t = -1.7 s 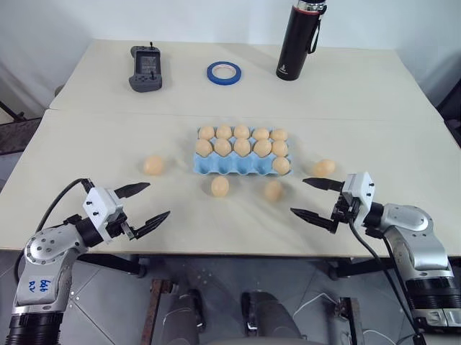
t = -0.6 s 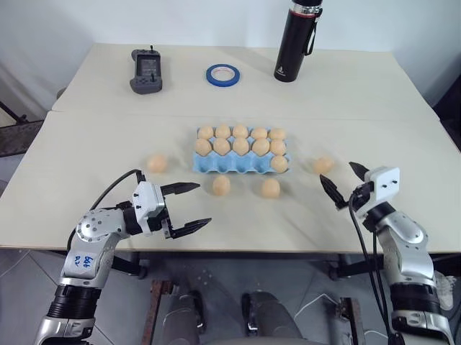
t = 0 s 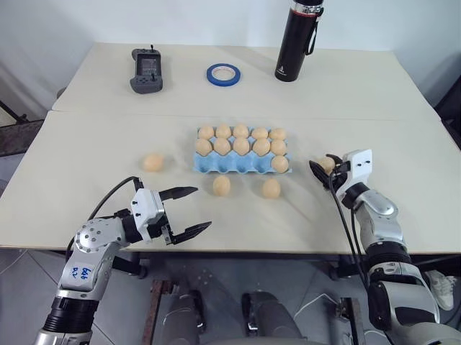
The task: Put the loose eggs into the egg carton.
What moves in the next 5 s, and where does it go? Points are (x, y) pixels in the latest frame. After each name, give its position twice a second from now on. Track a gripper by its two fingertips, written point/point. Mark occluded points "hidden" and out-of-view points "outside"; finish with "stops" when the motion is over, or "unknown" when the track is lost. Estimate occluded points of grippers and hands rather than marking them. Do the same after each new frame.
brown egg: (326, 165) (294, 164) (262, 162) stops
brown egg: (272, 188) (271, 189) (271, 189) (272, 190) (272, 190) (268, 189) (252, 188) (244, 202) (235, 189) (233, 188) (237, 193)
brown egg: (222, 185) (221, 185) (220, 185) (222, 186) (221, 186) (221, 186) (219, 186) (213, 186) (206, 188) stops
left gripper: (198, 189)/(212, 222) (188, 185)/(204, 217) (178, 181)/(196, 211) (181, 183)/(198, 212) (183, 190)/(198, 220) (180, 198)/(194, 228) (170, 201)/(187, 230) (166, 199)/(185, 228) (170, 198)/(189, 227) stops
right gripper: (326, 155)/(309, 160) (296, 146)/(277, 158) (266, 138)/(246, 155) (319, 171)/(299, 194) (308, 180)/(288, 203) (279, 180)/(263, 199) (259, 183)/(253, 189) (253, 167)/(242, 183) (246, 173)/(233, 193) (238, 178)/(224, 200) (231, 178)/(218, 198)

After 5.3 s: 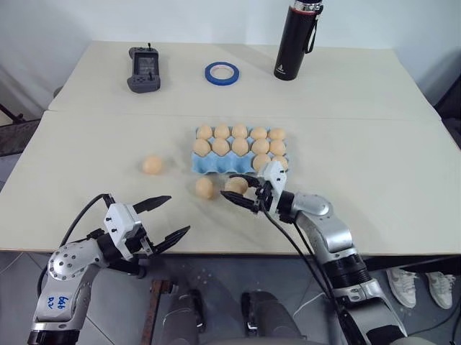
brown egg: (262, 163) (263, 164) (266, 165) (266, 165) (266, 165) (269, 165) (271, 165) (271, 165) stops
brown egg: (236, 187) (246, 160) (246, 164) (246, 164) (248, 163) (250, 163) (253, 164) (252, 164) stops
brown egg: (205, 188) (204, 189) (208, 188) (209, 187) (209, 188) (214, 180) (230, 153) (232, 162) (231, 162) stops
brown egg: (152, 165) (153, 165) (157, 164) (158, 163) (160, 163) (163, 162) (167, 162) (164, 162) (163, 162) stops
left gripper: (171, 197)/(191, 226) (174, 196)/(192, 225) (170, 193)/(190, 221) (181, 183)/(201, 208) (198, 178)/(218, 194) (210, 170)/(227, 179) (225, 142)/(243, 155) (217, 153)/(239, 175) (160, 183)/(183, 204) (157, 170)/(178, 184) (153, 158)/(173, 164)
right gripper: (229, 176)/(220, 191) (250, 145)/(235, 164) (279, 156)/(262, 183) (296, 177)/(281, 207) (297, 177)/(282, 208) (295, 176)/(279, 207) (293, 176)/(276, 205) (291, 174)/(273, 203) (279, 175)/(265, 206) (274, 172)/(261, 203) (270, 169)/(257, 201)

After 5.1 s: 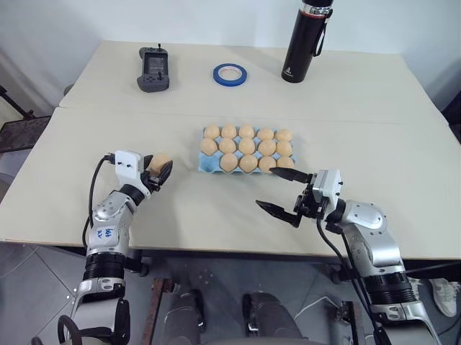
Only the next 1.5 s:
brown egg: (160, 164) (193, 150) (209, 162) (211, 162)
left gripper: (153, 155)/(172, 160) (187, 143)/(203, 151) (203, 140)/(225, 157) (156, 179)/(176, 200)
right gripper: (269, 169)/(256, 201) (269, 167)/(256, 198) (272, 165)/(256, 194) (278, 171)/(264, 201)

